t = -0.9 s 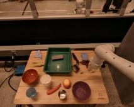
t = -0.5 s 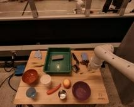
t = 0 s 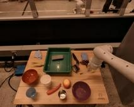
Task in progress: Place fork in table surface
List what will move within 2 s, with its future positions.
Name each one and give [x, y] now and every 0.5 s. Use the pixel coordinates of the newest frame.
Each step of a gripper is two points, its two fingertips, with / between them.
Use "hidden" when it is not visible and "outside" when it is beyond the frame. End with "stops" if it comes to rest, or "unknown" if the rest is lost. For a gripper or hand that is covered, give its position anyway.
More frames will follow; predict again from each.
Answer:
wooden fork: [88, 72] [88, 72] [87, 74] [87, 77] [87, 79]
robot's right gripper: [88, 72]/[88, 71] [88, 72]/[88, 71] [88, 73]/[87, 73] [88, 77]/[87, 76] [89, 82]/[85, 74]

